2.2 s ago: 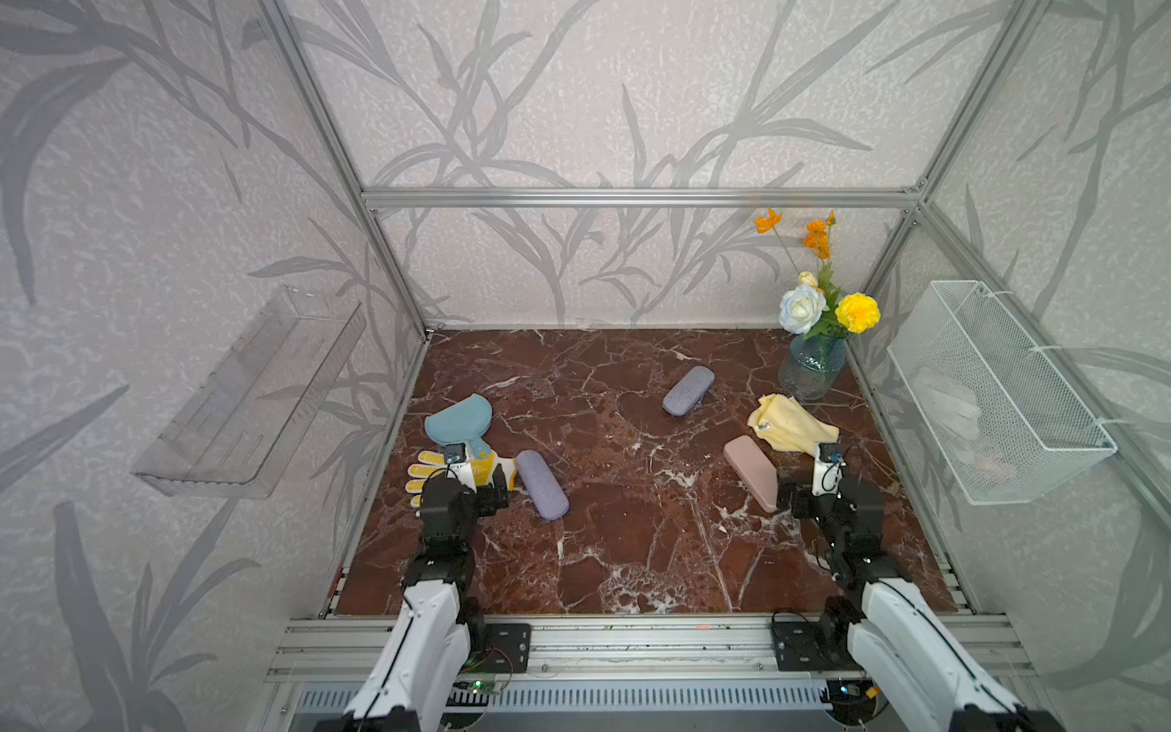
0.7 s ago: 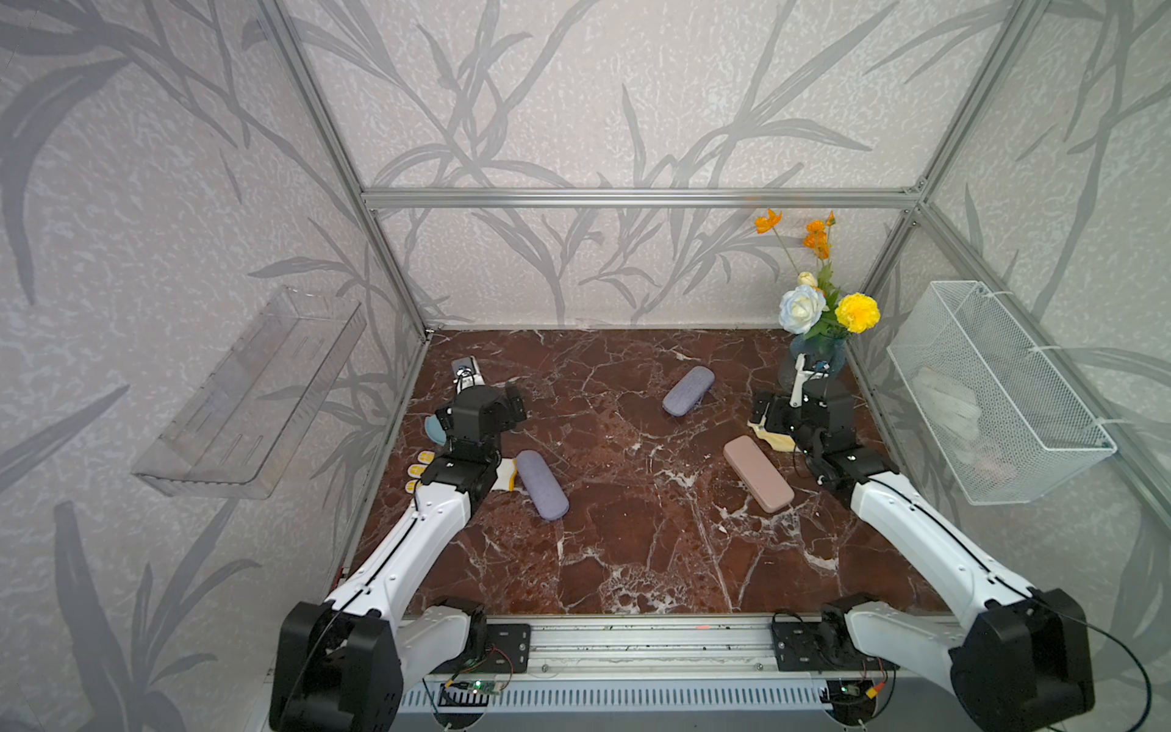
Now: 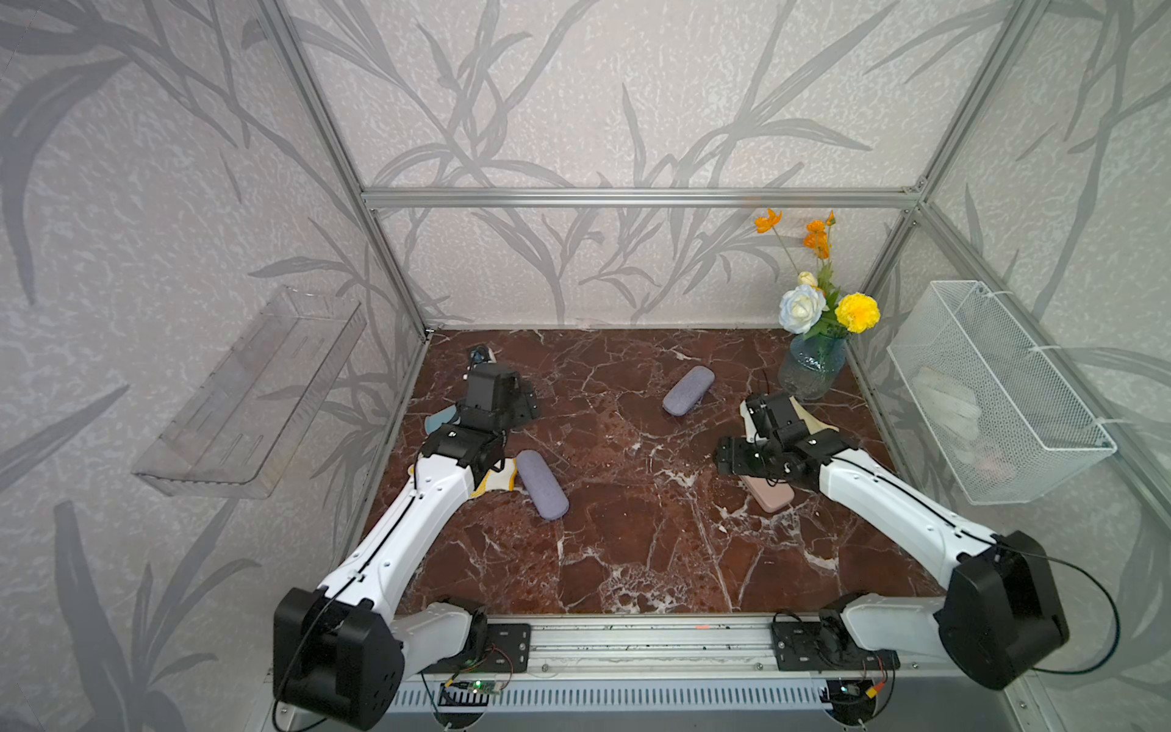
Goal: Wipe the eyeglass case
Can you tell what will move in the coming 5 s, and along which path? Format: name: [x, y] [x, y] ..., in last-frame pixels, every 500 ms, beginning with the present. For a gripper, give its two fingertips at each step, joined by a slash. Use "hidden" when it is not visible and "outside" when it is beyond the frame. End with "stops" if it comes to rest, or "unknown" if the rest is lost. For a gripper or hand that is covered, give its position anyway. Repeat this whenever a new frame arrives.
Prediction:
purple eyeglass case: [542, 483] [542, 483] [542, 483] [550, 485] [577, 472] [602, 459] [602, 457] [602, 457] [603, 460] [616, 467] [625, 470]
yellow cloth: [790, 426] [790, 426] [790, 426] [790, 426] [790, 426] [791, 427] [792, 429] [792, 426] [729, 438] [706, 489] [711, 518]
robot's left gripper: [485, 401]/[526, 390] [500, 456]/[546, 444] [515, 487]/[559, 473] [532, 488]/[565, 478] [582, 455]/[608, 456] [584, 463]/[623, 471] [573, 482]/[613, 489] [571, 474]/[611, 482] [585, 454]/[623, 460] [598, 463]/[623, 478] [599, 474]/[629, 499]
robot's right gripper: [715, 456]/[751, 460] [715, 458]/[757, 457] [726, 458]/[770, 462] [718, 459]/[760, 463] [723, 459]/[763, 466] [762, 431]/[802, 451] [769, 421]/[802, 439] [783, 428]/[788, 432] [756, 430]/[759, 431] [711, 500]/[713, 500] [700, 528]/[734, 521]

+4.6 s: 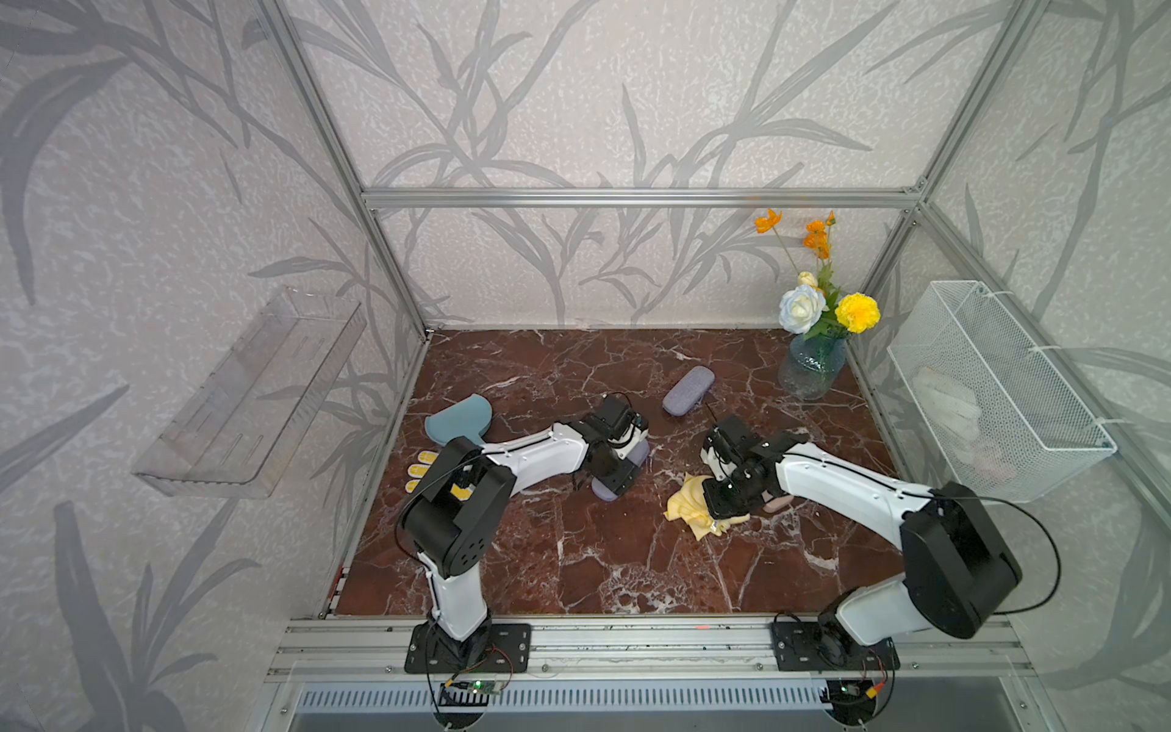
purple eyeglass case: [620, 468] [626, 470] [627, 470] [629, 470] [634, 475] [632, 491] [631, 500] stops
yellow cloth: [706, 507] [712, 522] [710, 523] [708, 523] [701, 512] [660, 502] [662, 493] [674, 486] [677, 481] [680, 477] [640, 496]
robot's left gripper: [608, 464]/[631, 483] [593, 476]/[626, 498] [589, 487]/[622, 505] [592, 477]/[622, 498] [606, 482]/[625, 499] [608, 503]/[627, 522] [606, 505]/[624, 524] stops
robot's right gripper: [711, 512]/[714, 511] [702, 525]/[739, 517] [699, 525]/[730, 518] [708, 520]/[716, 518] [705, 513]/[708, 512] [657, 490]/[660, 490] [675, 487]/[678, 486] [635, 498]/[639, 498] [663, 470]/[667, 469] [667, 479]/[671, 479] [631, 495]/[634, 495]

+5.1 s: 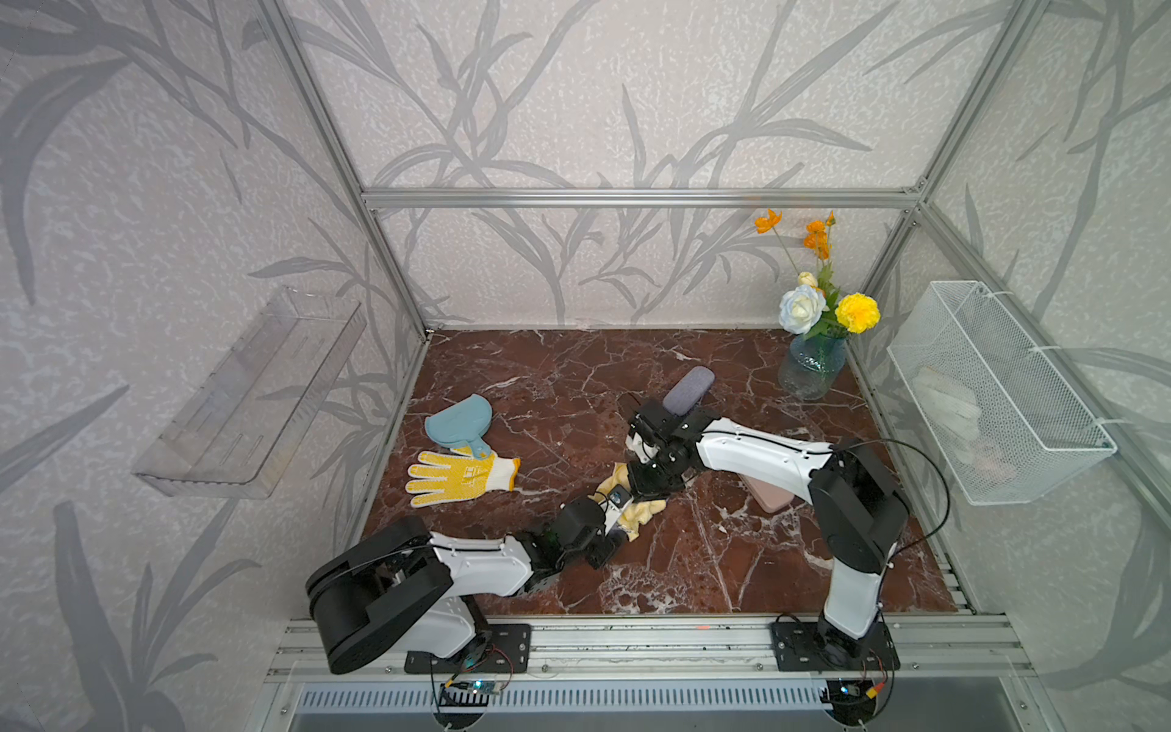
yellow cloth: [631, 500] [629, 498] [660, 482] [653, 482] [640, 482] [665, 472] [670, 470] [674, 466] [662, 472] [690, 465] [672, 481]
robot's right gripper: [633, 498]/[636, 497] [663, 465]/[667, 464] [667, 481]/[670, 481] [632, 487]/[635, 487] [682, 466]/[685, 465] [637, 495]/[640, 495] [672, 470]/[675, 470] [677, 486]/[680, 486] [643, 491]/[647, 491] [692, 466]/[695, 466] [647, 508]/[650, 508]

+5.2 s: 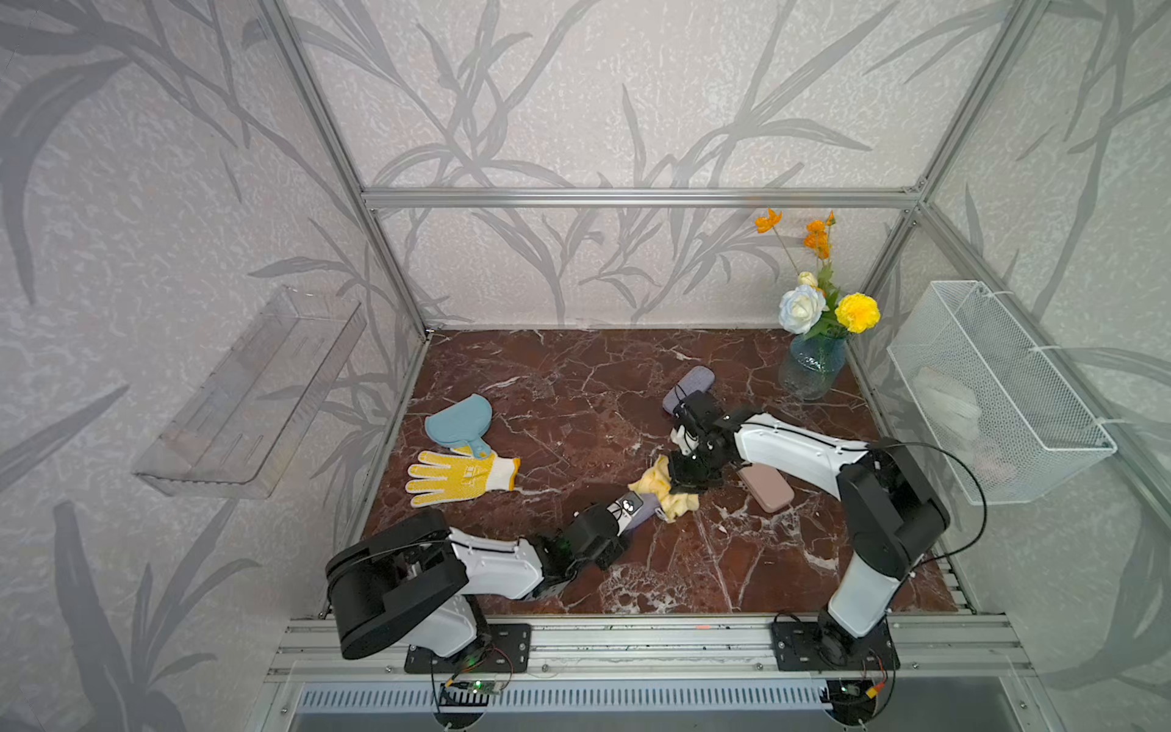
yellow cloth: [666, 487] [672, 471] [647, 485] [622, 487] [627, 468] [646, 470] [673, 467] [691, 477] [692, 478] [672, 502] [664, 506]
robot's right gripper: [670, 491]/[673, 492] [648, 482]/[651, 482] [678, 457]/[681, 457] [633, 490]/[636, 490] [643, 463]/[646, 462] [662, 476]/[665, 476] [677, 474]/[680, 473] [689, 488]/[692, 488] [695, 484]/[698, 484] [653, 509]/[656, 510] [657, 498]/[660, 499]

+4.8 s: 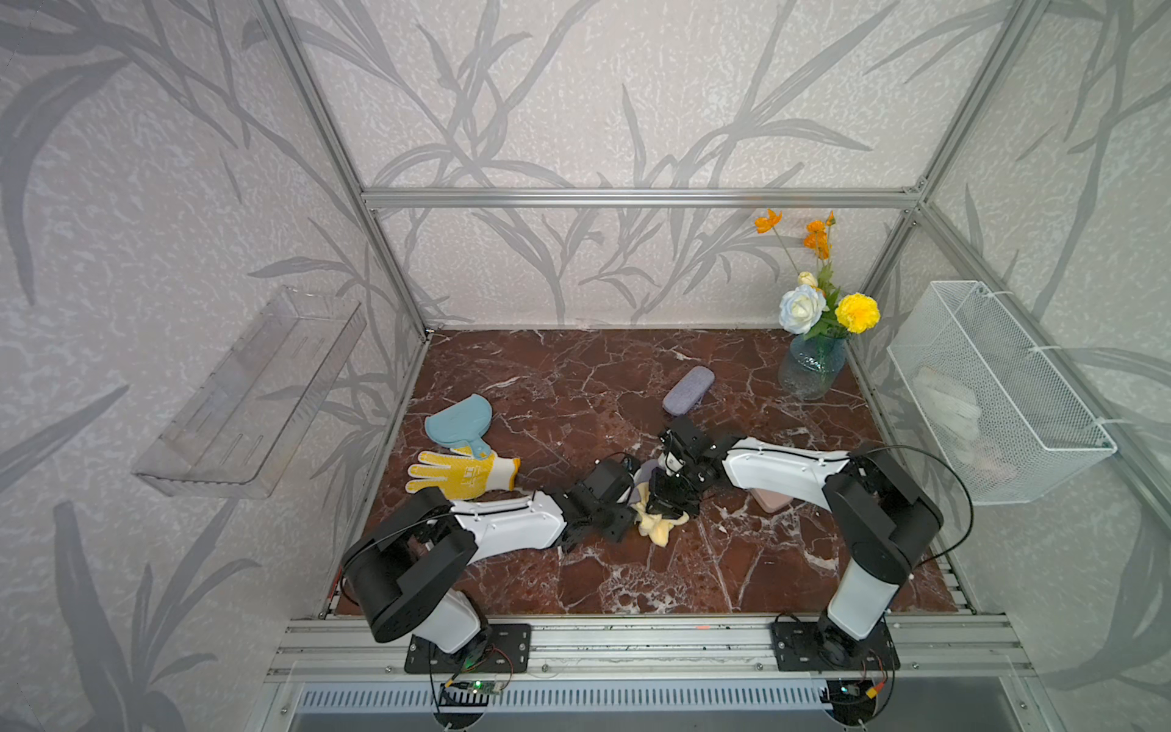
purple eyeglass case: [640, 490] [642, 490] [644, 496] [644, 501] [635, 500] [646, 511] stops
yellow cloth: [659, 511] [673, 498] [674, 472] [661, 472] [670, 483] [640, 483] [652, 476] [660, 488] [687, 480] [671, 479] [641, 470]
robot's left gripper: [613, 505]/[634, 521] [615, 507]/[636, 522] [615, 504]/[636, 519] [616, 510]/[636, 527] [611, 508]/[631, 526] [616, 516]/[634, 536] [617, 514]/[636, 534] [615, 514]/[633, 535] [613, 517]/[632, 538] [628, 518]/[652, 543] [622, 502]/[651, 522]
robot's right gripper: [645, 512]/[648, 513] [662, 498]/[664, 499] [668, 480]/[671, 481] [659, 476]/[662, 476] [672, 485]/[675, 485] [642, 489]/[645, 489] [692, 465]/[695, 465] [654, 505]/[657, 505] [697, 470]/[700, 470] [672, 486]/[675, 486] [631, 468]/[634, 468]

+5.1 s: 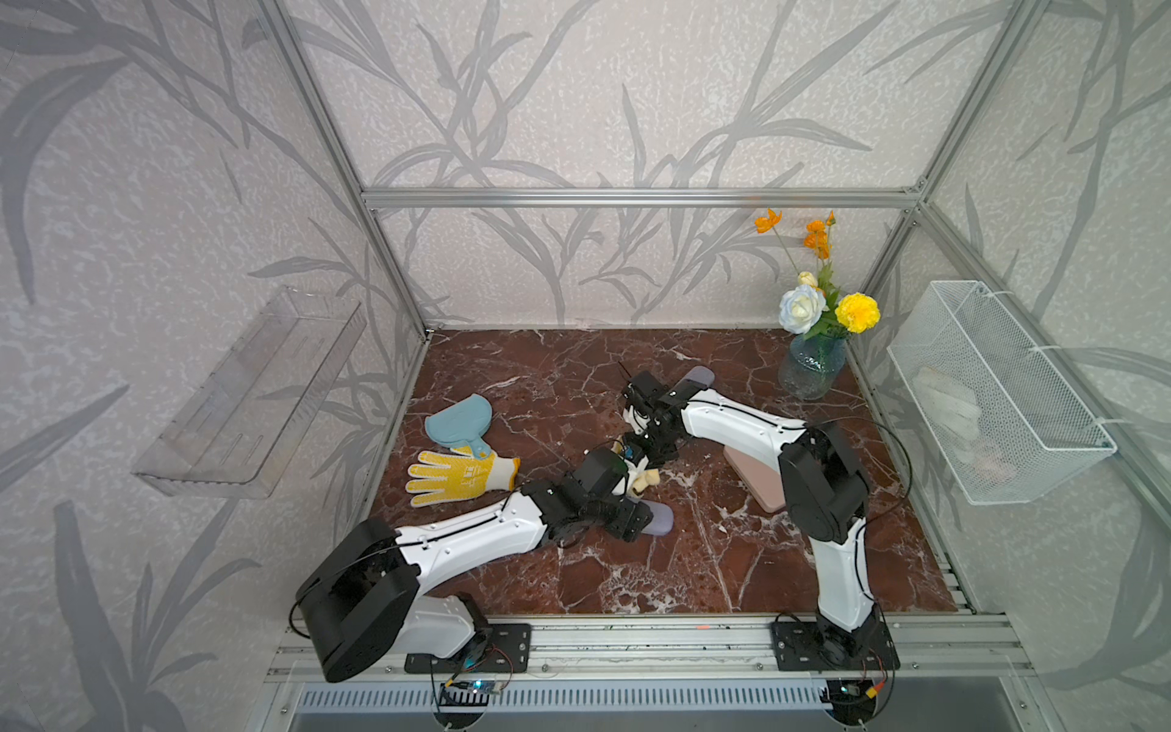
yellow cloth: [637, 468] [676, 489] [677, 517] [672, 524] [672, 523] [673, 522] [672, 482] [649, 496] [633, 497] [632, 488] [667, 472]
robot's left gripper: [622, 499]/[651, 518] [612, 497]/[641, 513] [617, 504]/[648, 518] [608, 505]/[642, 521] [606, 516]/[639, 533] [607, 524]/[632, 544] [607, 525]/[626, 543] stops
robot's right gripper: [632, 468]/[635, 468] [685, 478]/[688, 478] [672, 524]/[675, 524] [668, 530]/[671, 530] [673, 523]/[676, 523] [672, 524]/[675, 524] [679, 483]/[682, 483] [671, 489]/[674, 489] [637, 505]/[640, 504] [656, 469]/[659, 468] [671, 474]/[674, 474]

